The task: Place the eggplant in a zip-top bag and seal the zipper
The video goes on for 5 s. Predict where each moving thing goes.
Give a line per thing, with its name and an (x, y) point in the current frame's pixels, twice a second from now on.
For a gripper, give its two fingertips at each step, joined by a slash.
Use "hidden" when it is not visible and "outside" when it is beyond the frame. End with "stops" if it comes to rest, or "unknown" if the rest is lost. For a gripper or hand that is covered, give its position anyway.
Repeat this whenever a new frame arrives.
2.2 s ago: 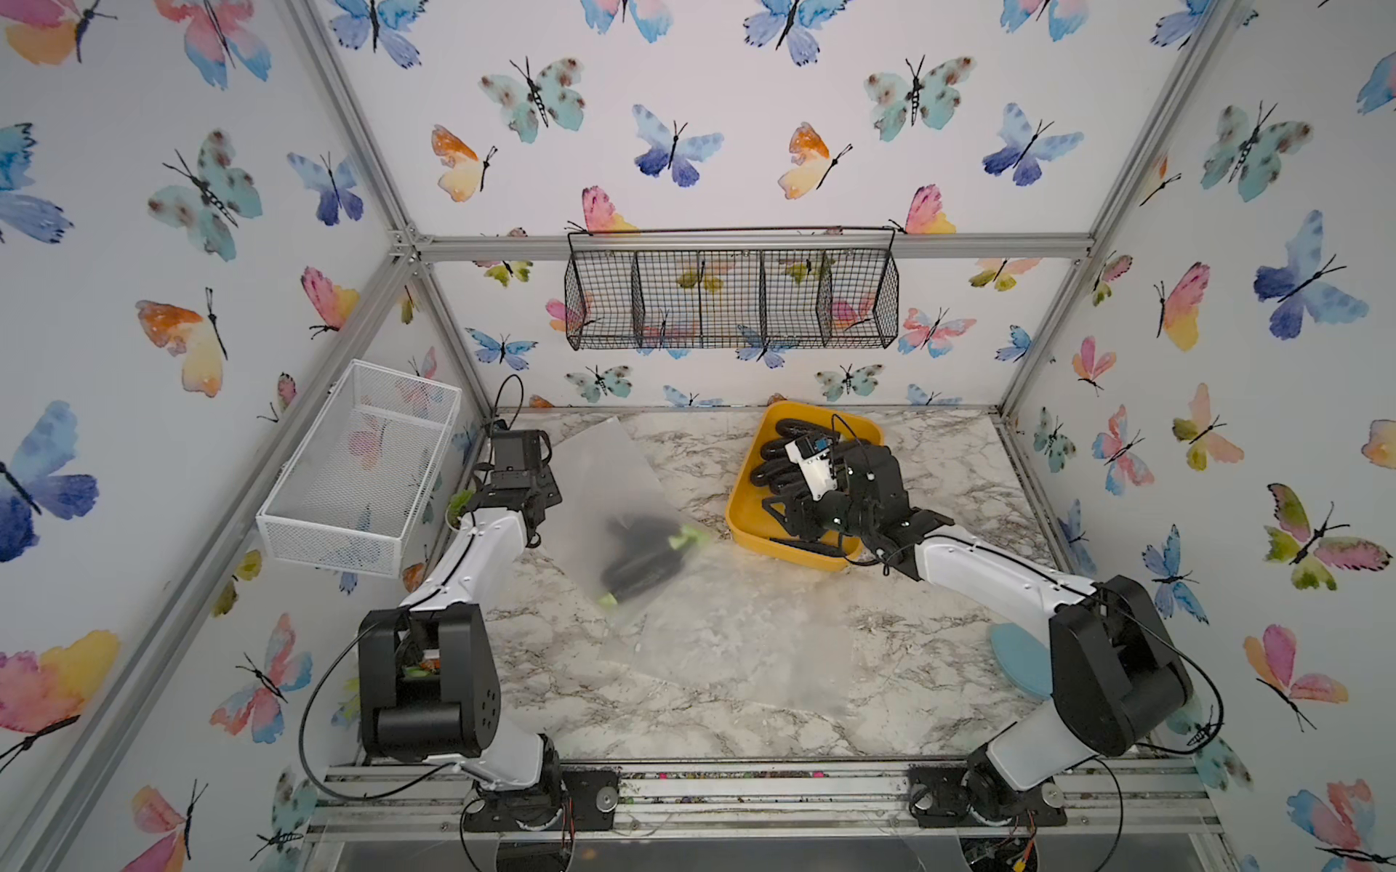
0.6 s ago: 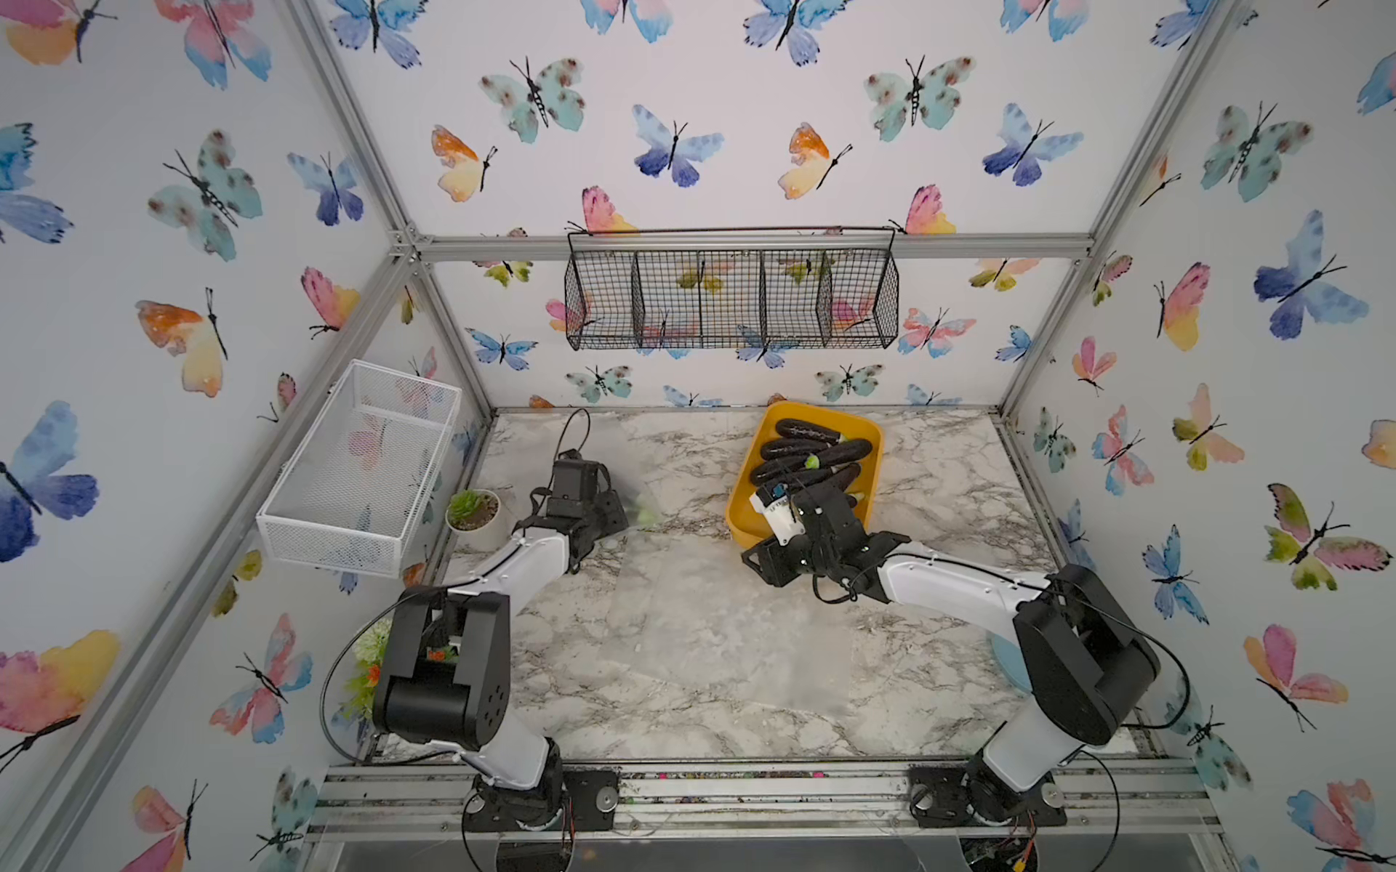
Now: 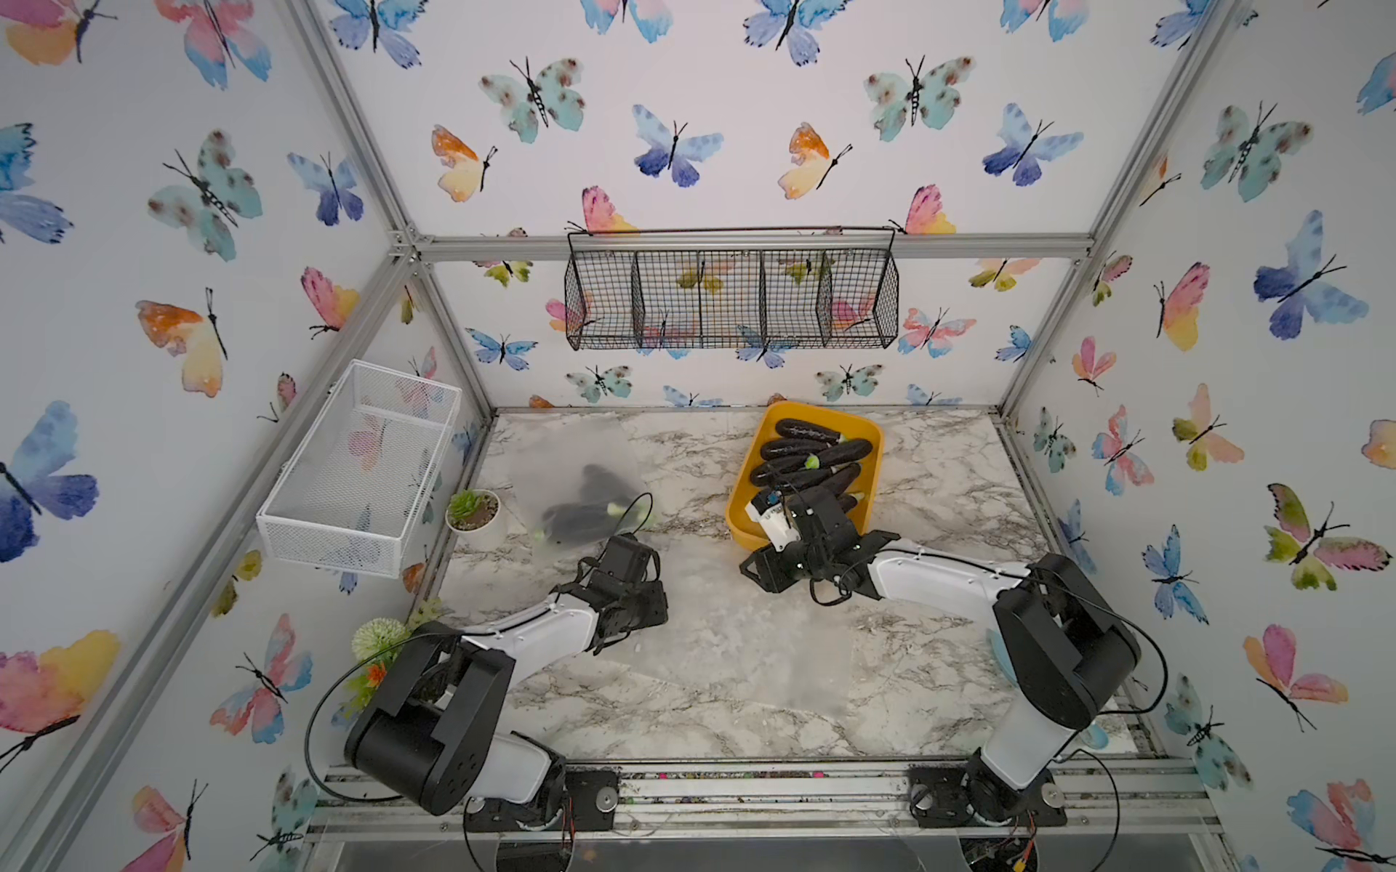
translucent zip-top bag: (746, 637) (758, 638) (766, 639) (771, 642) (772, 643) (772, 643) (773, 643) (776, 643) (780, 643) (761, 629) (648, 559)
robot's left gripper: (647, 608)/(666, 604) (667, 607)/(668, 607) (657, 606)/(679, 605) (664, 631)/(672, 631) (673, 618)/(674, 618) (677, 630)/(678, 630) (685, 631)/(686, 631) (687, 632)/(688, 632) (677, 607)/(701, 605) (690, 612)/(693, 612) (615, 458)/(617, 458)
robot's right gripper: (741, 569)/(757, 560) (734, 564)/(748, 557) (707, 564)/(721, 563) (706, 569)/(720, 568) (702, 578)/(714, 578) (679, 589)/(693, 592) (684, 598)/(696, 601) (692, 606)/(693, 607) (699, 602)/(700, 603) (695, 594)/(696, 594) (609, 479)/(610, 478)

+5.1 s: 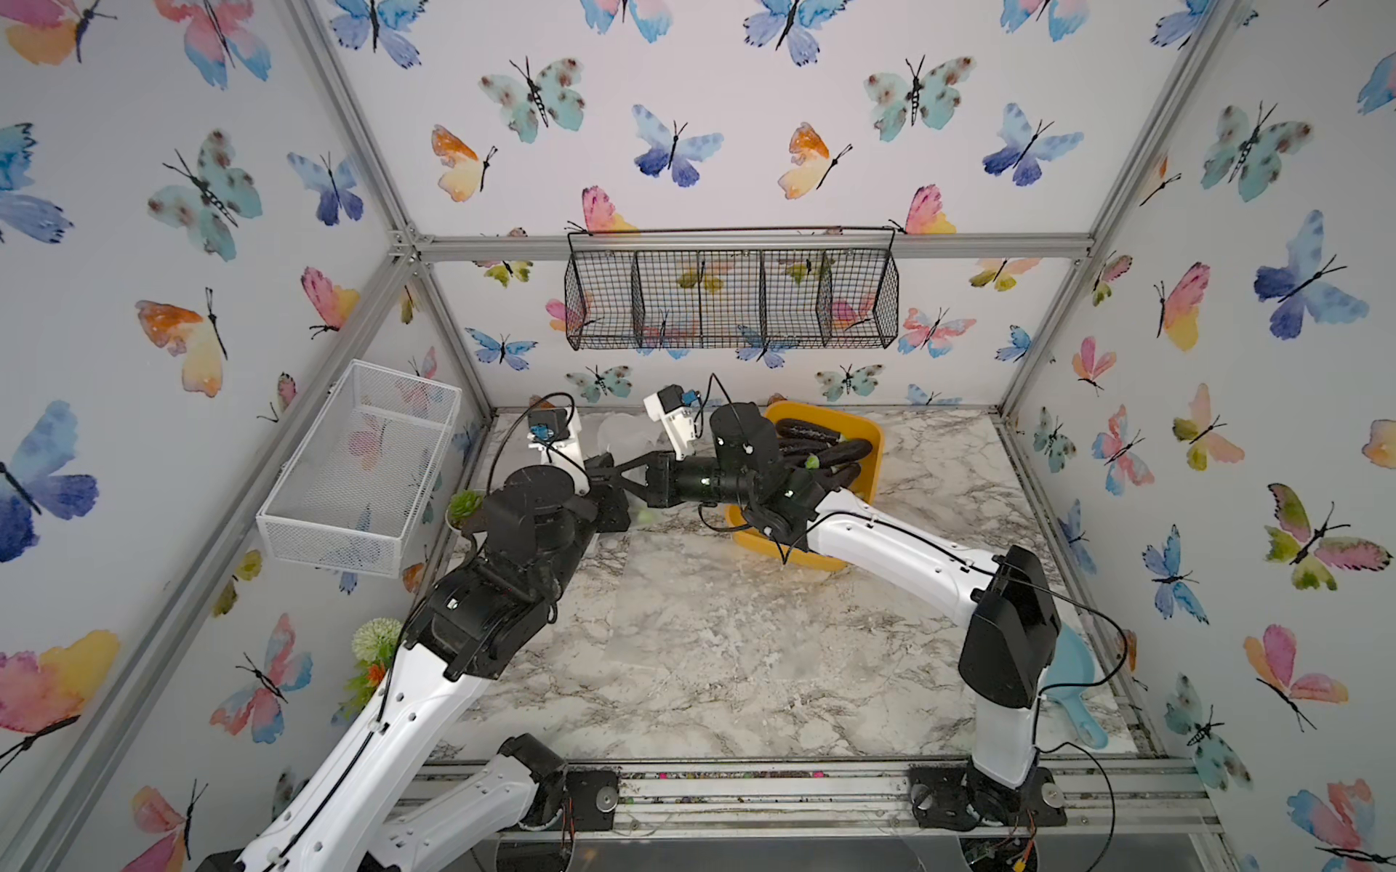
translucent zip-top bag: (626, 545) (613, 579) (615, 592) (621, 595) (627, 598) (631, 600) (632, 601) (634, 602) (640, 605) stops
dark eggplant: hidden (827, 517) (826, 517) (825, 518) (823, 518) (810, 536) (779, 577) (753, 612) (745, 616) (740, 609) (725, 598)
robot's left gripper: (610, 460)/(612, 460) (666, 587)/(668, 587) (692, 580)/(694, 579) (705, 584)/(707, 584) (708, 573)/(709, 573) (708, 571)/(709, 571) (708, 576)/(709, 576) (712, 583)/(713, 583) (719, 597)/(720, 597) (729, 611)/(730, 611) (709, 601)/(710, 601)
robot's right gripper: (607, 479)/(607, 479) (688, 598)/(697, 599) (713, 546)/(731, 546) (816, 504)/(840, 513) (813, 509)/(835, 529) (810, 502)/(822, 517) (755, 532)/(768, 535) (746, 625)/(757, 625) (740, 624)/(752, 625) (727, 605)/(740, 614) (721, 570)/(742, 587)

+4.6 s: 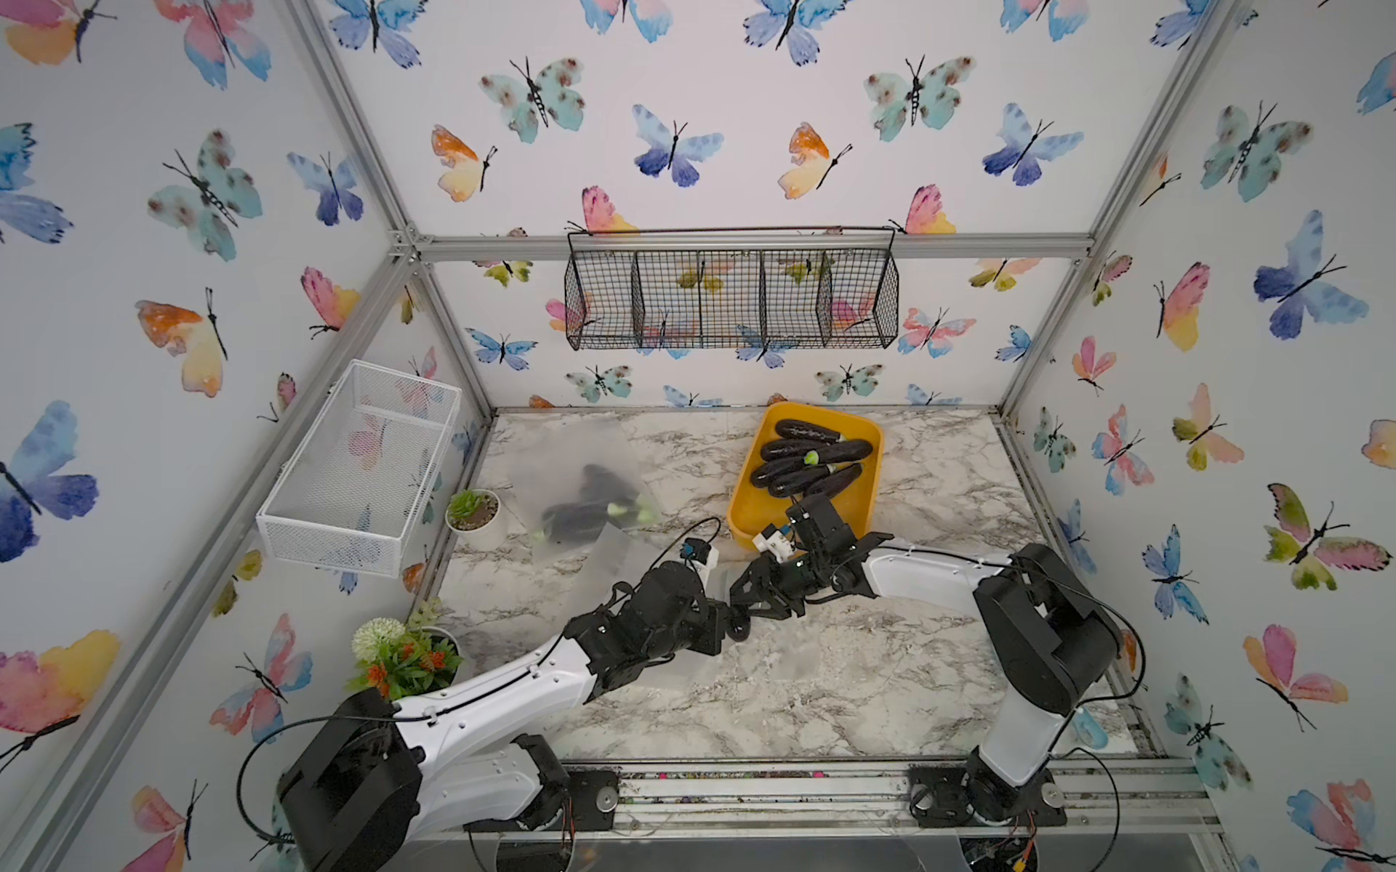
dark eggplant: (739, 608) (721, 599) (702, 603) (686, 604) hidden hidden hidden hidden hidden hidden hidden
dark eggplant: (833, 484) (833, 484) (833, 484) hidden (833, 484) (816, 482) (771, 536) (750, 611) (740, 608) (725, 600) (712, 602)
robot's left gripper: (729, 613)/(730, 614) (706, 598)/(707, 598) (707, 595)/(708, 595) (703, 592)/(704, 592) (708, 603)/(709, 603) (705, 600)/(707, 600) (707, 602)/(708, 602) (704, 595)/(705, 595) (718, 602)/(719, 602) stops
robot's right gripper: (726, 600)/(739, 611) (726, 569)/(745, 582) (712, 606)/(719, 609) (715, 544)/(734, 551) (810, 485)/(833, 501) (814, 490)/(831, 505) (759, 584)/(770, 585) (778, 645)/(787, 645) (753, 624)/(764, 626) (725, 612)/(747, 617) (714, 613)/(725, 615)

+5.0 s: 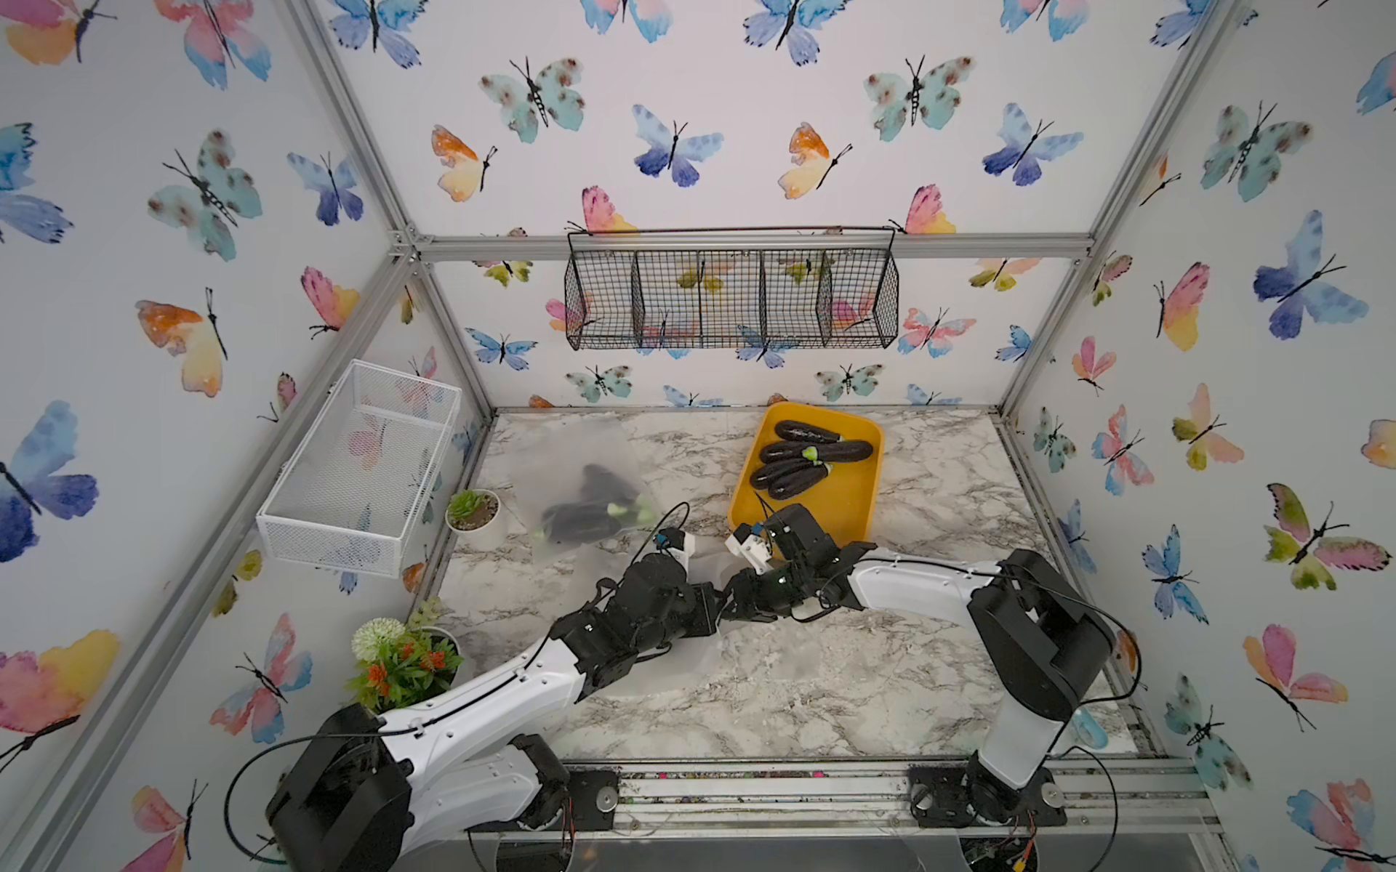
dark eggplant: (798, 480) (798, 480) (798, 480) (798, 480) (797, 484) (783, 495) (745, 623) (728, 614) (721, 596) (702, 588) (690, 594)
robot's right gripper: (711, 613)/(724, 615) (756, 549)/(778, 553) (784, 485)/(808, 500) (779, 477)/(795, 494) (786, 486)/(797, 499) (779, 515)/(789, 518) (752, 641)/(761, 641) (730, 618)/(739, 624) (713, 577)/(731, 594) (721, 564)/(728, 568) (689, 596)/(701, 599)

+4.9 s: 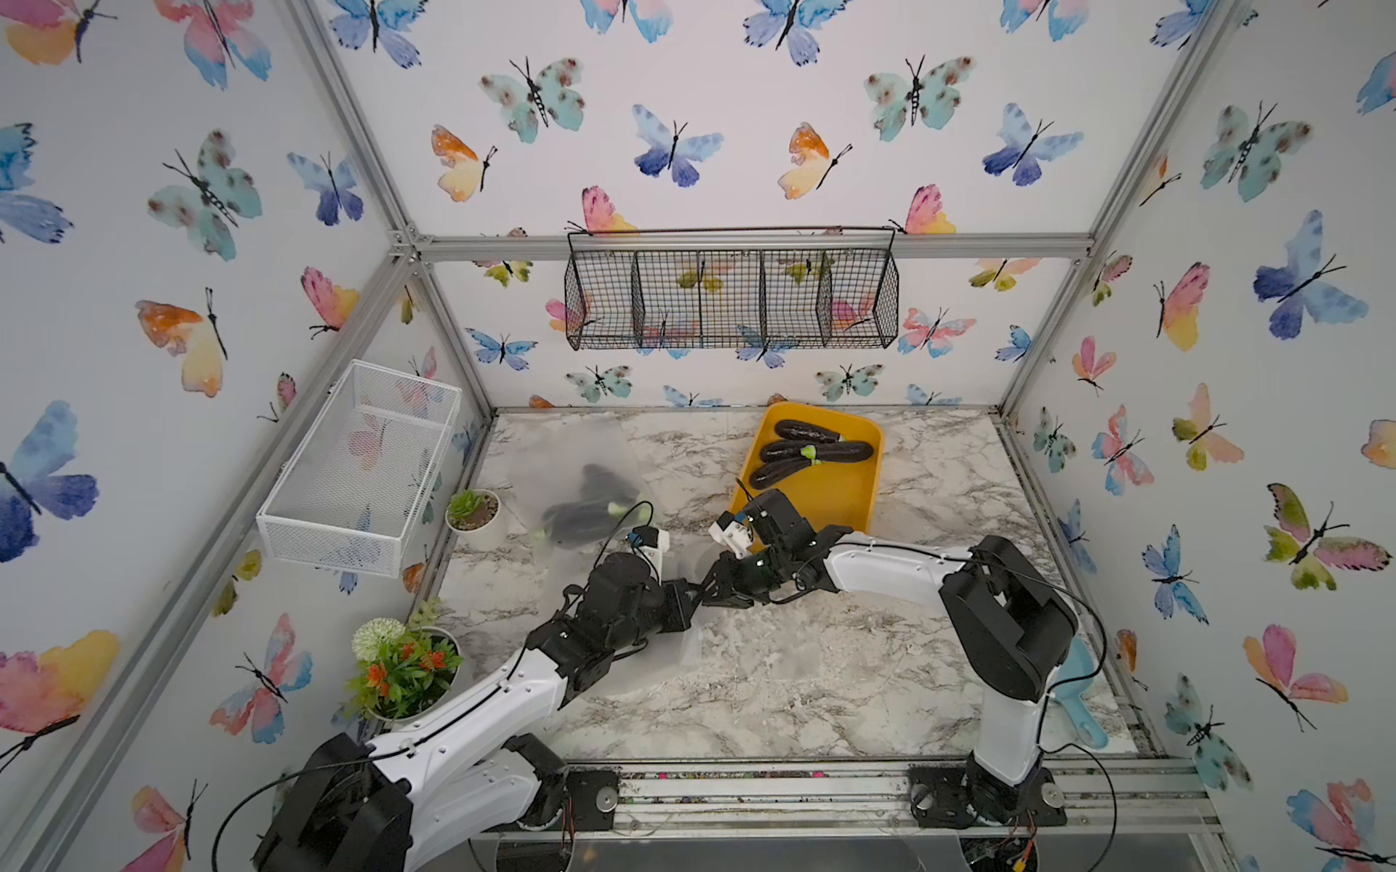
dark eggplant: (696, 591) (674, 604) (672, 608) (672, 608) (669, 608) (665, 608) (668, 611) hidden hidden hidden (659, 610)
dark eggplant: (779, 469) (779, 469) (779, 469) (779, 467) (778, 469) (775, 505) (751, 589) (729, 622) (712, 614) (697, 593) (690, 578)
robot's left gripper: (702, 591)/(703, 591) (701, 590)/(702, 590) (702, 588)/(703, 588) (701, 590)/(703, 590) (698, 587)/(699, 587) (695, 583)/(696, 583) (708, 591)/(709, 591) (716, 602)/(717, 602) (722, 615)/(723, 615) (714, 602)/(715, 602) (688, 580)/(689, 580)
robot's right gripper: (694, 598)/(702, 600) (724, 547)/(742, 553) (769, 476)/(790, 489) (761, 465)/(777, 485) (765, 466)/(772, 480) (764, 488)/(774, 497) (745, 625)/(754, 624) (728, 640)/(737, 643) (713, 609)/(722, 620) (699, 569)/(709, 588) (703, 557)/(711, 565)

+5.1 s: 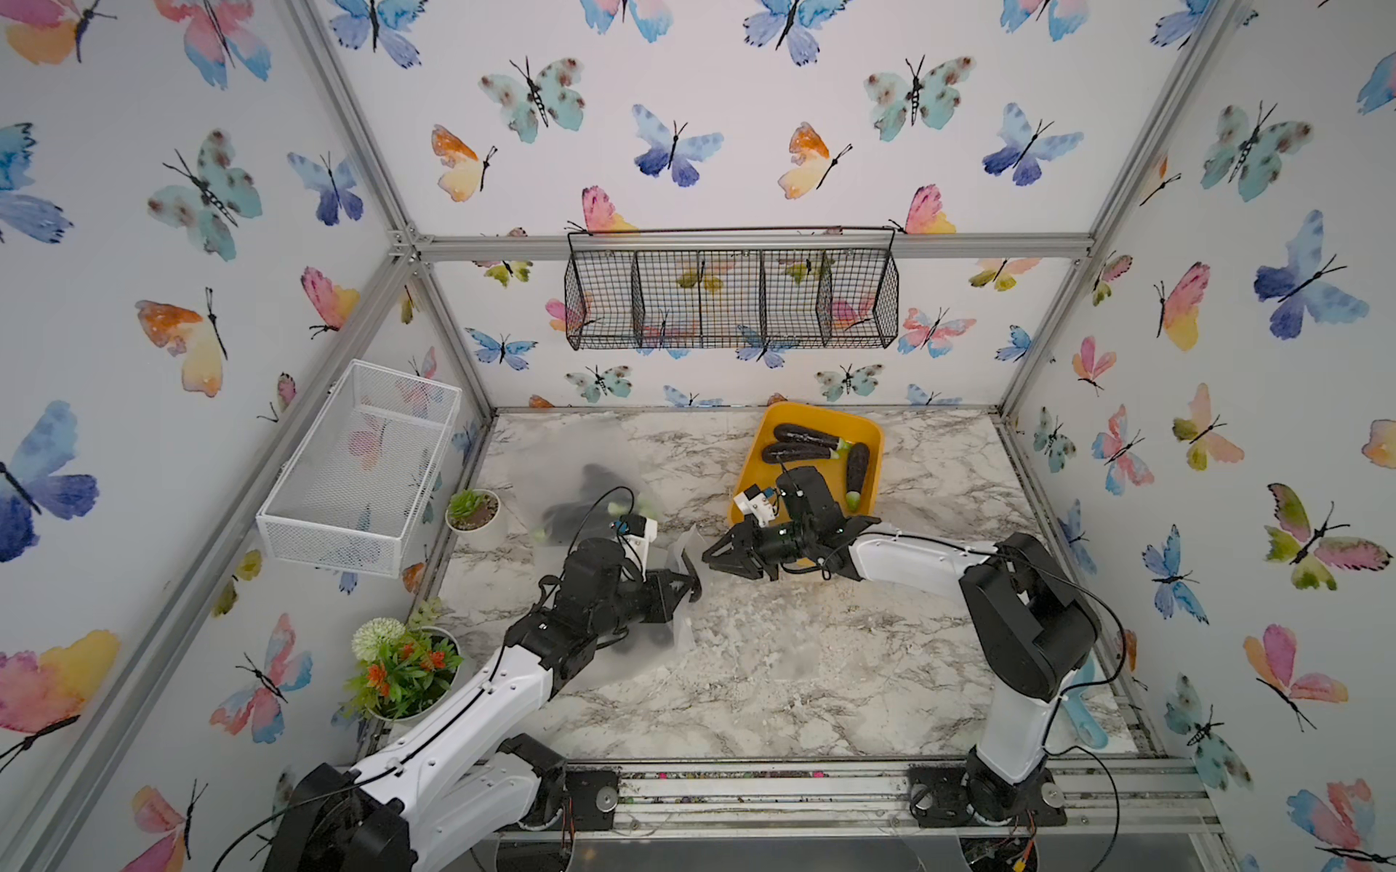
translucent zip-top bag: (619, 615) (622, 615) (624, 613) (629, 610) (636, 608) (654, 599) (664, 581) (662, 578) (663, 573) (692, 563) (746, 560)
dark eggplant: (615, 619) (615, 626) (618, 626) (624, 626) (628, 626) hidden (650, 587) (649, 589) (648, 589) hidden (737, 597)
dark eggplant: (650, 613) (652, 617) (654, 615) (658, 614) (661, 617) hidden (661, 578) (658, 577) (657, 576) hidden (739, 591)
dark eggplant: (659, 610) (665, 617) (668, 615) (674, 614) (678, 613) (688, 595) (702, 571) (700, 568) (696, 569) hidden (748, 576)
dark eggplant: (689, 576) (674, 584) (669, 589) (675, 588) (683, 590) (706, 585) (713, 577) (711, 575) (707, 573) hidden (750, 560)
robot's left gripper: (689, 581)/(690, 581) (694, 578)/(695, 578) (697, 572)/(698, 572) (702, 572)/(703, 572) (710, 575)/(711, 575) (710, 582)/(742, 586) (720, 608)/(760, 625) (714, 597)/(756, 610) (717, 594)/(719, 594) (713, 534)/(714, 534) (720, 520)/(721, 521)
robot's right gripper: (702, 559)/(708, 566) (679, 578)/(692, 587) (727, 547)/(744, 554) (723, 558)/(739, 565) (709, 542)/(715, 544) (723, 510)/(724, 510) (724, 499)/(725, 500) (723, 495)/(724, 496) (726, 493)/(727, 495) (767, 426)/(785, 437) (786, 435)/(801, 421)

